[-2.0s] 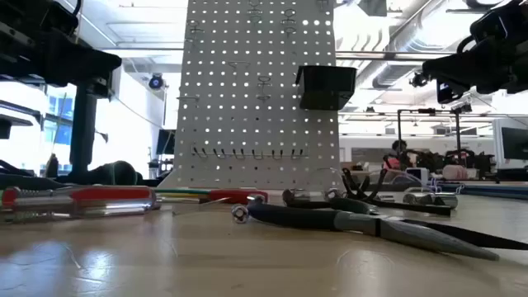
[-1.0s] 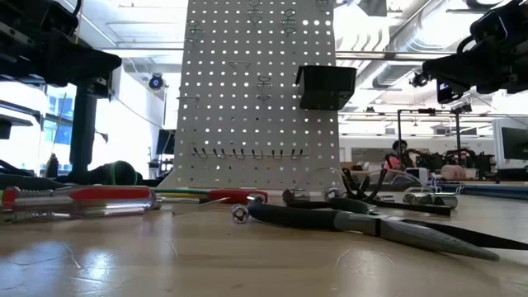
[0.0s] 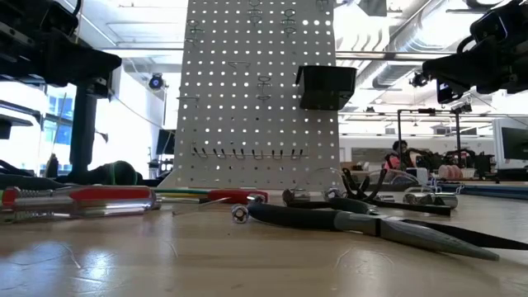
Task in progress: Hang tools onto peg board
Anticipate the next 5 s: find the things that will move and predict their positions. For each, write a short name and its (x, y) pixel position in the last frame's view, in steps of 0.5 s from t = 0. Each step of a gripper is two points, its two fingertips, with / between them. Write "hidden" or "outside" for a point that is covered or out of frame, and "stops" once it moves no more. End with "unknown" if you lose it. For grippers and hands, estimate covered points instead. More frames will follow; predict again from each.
robot's left gripper: (121, 62)/(121, 62) (121, 62)/(121, 62) (121, 62)/(121, 62) (121, 62)/(121, 62) (121, 62)/(121, 62) outside outside outside outside outside (180, 69)/(191, 44)
robot's right gripper: (423, 68)/(423, 69) (423, 69)/(423, 69) (423, 68)/(423, 69) outside outside outside outside outside outside/(380, 4) (438, 61)/(426, 80) (457, 180)/(442, 182)

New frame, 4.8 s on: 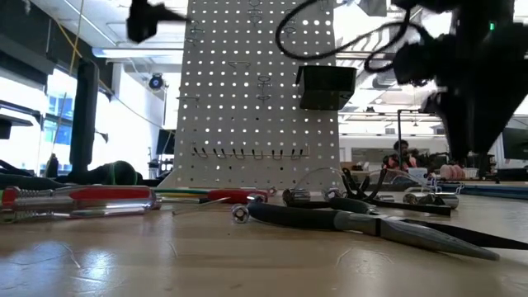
long metal socket: (439, 200) (439, 200) (442, 201) (422, 149) (397, 83) hidden hidden hidden hidden hidden hidden
robot's left gripper: (191, 29)/outside (173, 106)/(186, 82) (167, 122)/(181, 98) stops
robot's right gripper: (473, 158)/(457, 163) (447, 201)/(435, 199) (440, 213)/(433, 211) (435, 198)/(432, 198) (396, 80)/(392, 83) (309, 39)/(310, 40) (307, 62)/(311, 65) (299, 33)/(305, 44) outside/(361, 13) (405, 123)/(416, 135) (409, 196)/(419, 195)

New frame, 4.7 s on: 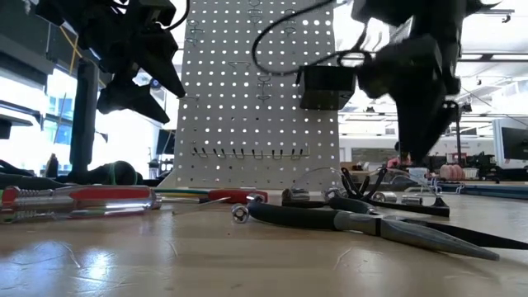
robot's left gripper: (169, 121)/(184, 98) (169, 121)/(184, 98) (169, 122)/(184, 99) (170, 121)/(185, 99) (171, 122)/(185, 100) (172, 122)/(185, 101) (173, 121)/(186, 100) (170, 121)/(184, 98) (166, 121)/(180, 96) (166, 124)/(181, 100) (163, 143)/(179, 122)
robot's right gripper: (406, 156)/(415, 164) (402, 206)/(413, 205) (414, 214)/(415, 213) (418, 158)/(418, 158) (327, 31)/(328, 32) (320, 54)/(321, 56) (318, 54)/(322, 60) outside (415, 103)/(399, 117) (399, 193)/(380, 188) (402, 207)/(382, 202)

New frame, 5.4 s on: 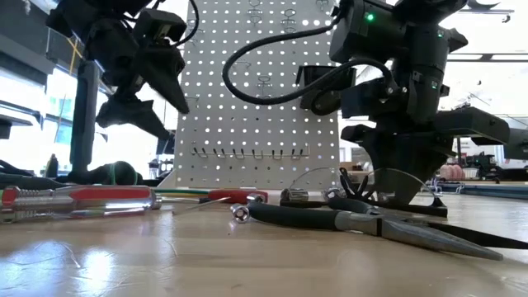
small metal socket: (387, 197) (371, 116) hidden hidden hidden hidden hidden hidden hidden hidden hidden
robot's left gripper: (172, 137)/(189, 114) (205, 72)/(214, 36) (210, 77)/(220, 47) (210, 78)/(220, 47) (203, 88)/(213, 59) (201, 89)/(213, 60) (199, 85)/(207, 53) (199, 83)/(204, 52) (195, 88)/(200, 57) (194, 92)/(200, 63) (196, 95)/(206, 68)
robot's right gripper: (395, 211)/(383, 208) (332, 62)/(331, 63) (324, 71)/(327, 72) (306, 22)/(313, 31) (397, 19)/(383, 44) (357, 150)/(382, 162) (349, 164)/(377, 175) (361, 191)/(386, 198) (376, 203)/(384, 204) (303, 44)/(304, 46) (318, 56)/(319, 57)

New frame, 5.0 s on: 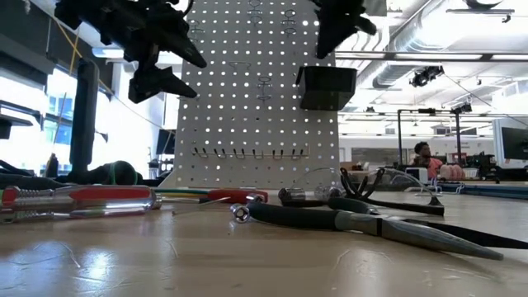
long metal socket: (330, 193) (330, 193) (330, 193) (330, 193) (330, 193) (330, 193) (331, 188) (333, 151) (333, 84) (330, 52) hidden
wide chrome socket: hidden hidden hidden hidden hidden hidden hidden (393, 197) (429, 198) (465, 200) (503, 201)
robot's left gripper: (196, 95)/(206, 68) (191, 100)/(202, 74) (186, 104)/(197, 78) (183, 103)/(194, 75) (183, 105)/(193, 77) (183, 105)/(193, 78) (182, 106)/(193, 79) (176, 111)/(187, 86) stops
robot's right gripper: (318, 56)/(319, 57) (320, 32)/(322, 35) (343, 41)/(366, 58) (320, 159)/(352, 167) (307, 173)/(338, 180) (312, 197)/(340, 200) (334, 202)/(342, 202) (332, 153)/(339, 155) (347, 73)/(349, 81) (329, 29)/(333, 36) (316, 64)/(321, 68)

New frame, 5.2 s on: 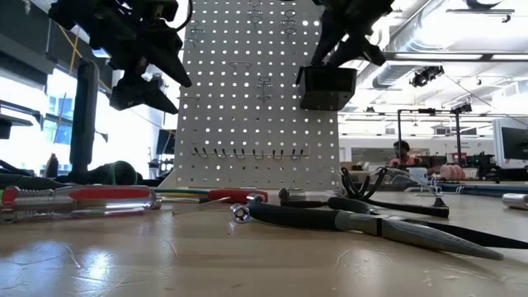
robot's left gripper: (178, 112)/(190, 88) (178, 112)/(190, 88) (203, 96)/(210, 72) (247, 152)/(250, 150) (254, 189)/(258, 193) (253, 192)/(253, 193) (265, 175)/(265, 175) (256, 174)/(256, 174) (257, 171)/(258, 170) (265, 196)/(266, 197) (252, 207)/(252, 208)
robot's right gripper: (313, 65)/(321, 72) (310, 31)/(322, 49) outside/(350, 5) outside/(360, 17) outside/(359, 17) outside/(358, 17) outside/(357, 18) (346, 0)/(356, 18) stops

